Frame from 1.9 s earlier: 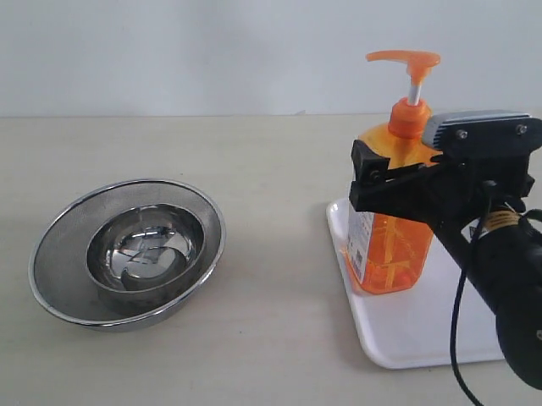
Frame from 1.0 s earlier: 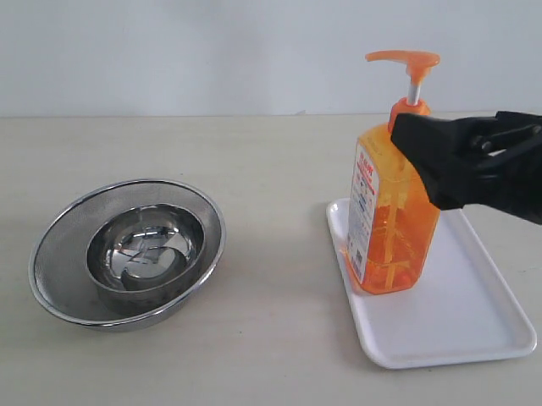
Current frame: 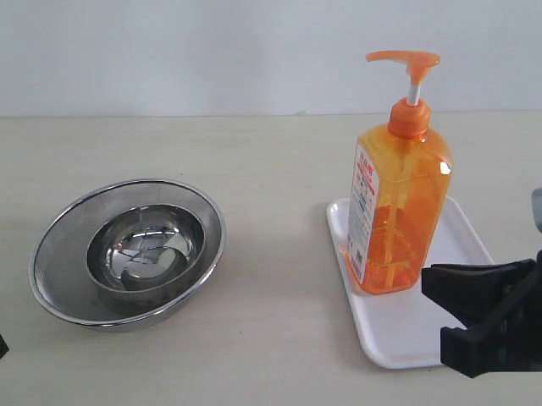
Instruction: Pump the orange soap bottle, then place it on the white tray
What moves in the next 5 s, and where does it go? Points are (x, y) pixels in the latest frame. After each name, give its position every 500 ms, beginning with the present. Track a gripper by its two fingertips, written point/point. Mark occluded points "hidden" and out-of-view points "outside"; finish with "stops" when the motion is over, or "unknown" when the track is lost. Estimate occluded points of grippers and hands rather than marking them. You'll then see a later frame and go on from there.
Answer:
orange soap pump bottle: (398, 195) (398, 195) (398, 195) (398, 195) (398, 195) (398, 195) (397, 195) (400, 193) (432, 183) (455, 177) (442, 180)
robot's left gripper: (1, 332)/(3, 334) outside outside outside outside outside stops
robot's right gripper: (425, 276)/(425, 276) (449, 258)/(491, 247) (457, 210)/(504, 192) (437, 218)/(490, 188) (392, 193)/(476, 170) (358, 204)/(434, 186) (352, 193)/(427, 181) (355, 188)/(411, 177) (382, 147)/(444, 137) (409, 166)/(469, 157) (403, 167)/(461, 158)

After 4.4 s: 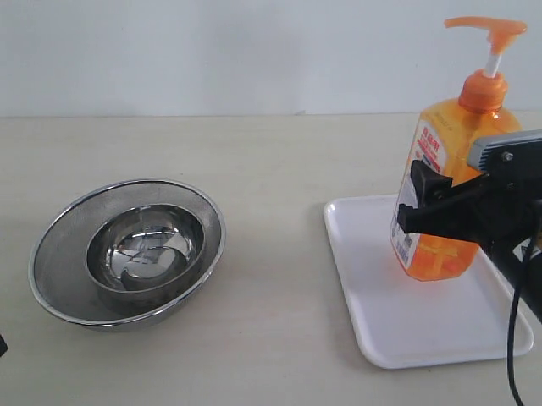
orange soap pump bottle: (458, 176) (445, 179) (431, 183) (429, 185) (433, 187) (436, 193) stops
robot's left gripper: outside/(0, 330) outside/(0, 330) outside/(0, 330) outside/(0, 330) outside/(0, 330) outside/(0, 330) outside outside outside/(0, 330) (16, 358)/(18, 361) (22, 370)/(24, 374)
robot's right gripper: (416, 165)/(476, 158) (406, 164)/(465, 154) (402, 176)/(459, 169) (396, 174)/(454, 166) (396, 174)/(454, 166) (390, 163)/(463, 157) (393, 148)/(469, 142) (402, 116)/(499, 106) (441, 143)/(521, 131) (475, 222)/(477, 221) (473, 228)/(475, 227)

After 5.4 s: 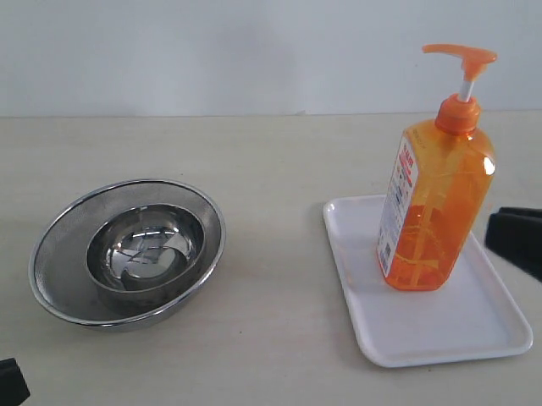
robot's left gripper: (22, 370)/(24, 374) (22, 370)/(24, 374) (22, 370)/(24, 374) (22, 370)/(24, 374) (22, 370)/(24, 374) (22, 370)/(24, 374) outside outside outside outside outside
robot's right gripper: (483, 225)/(485, 224) outside outside outside outside stops

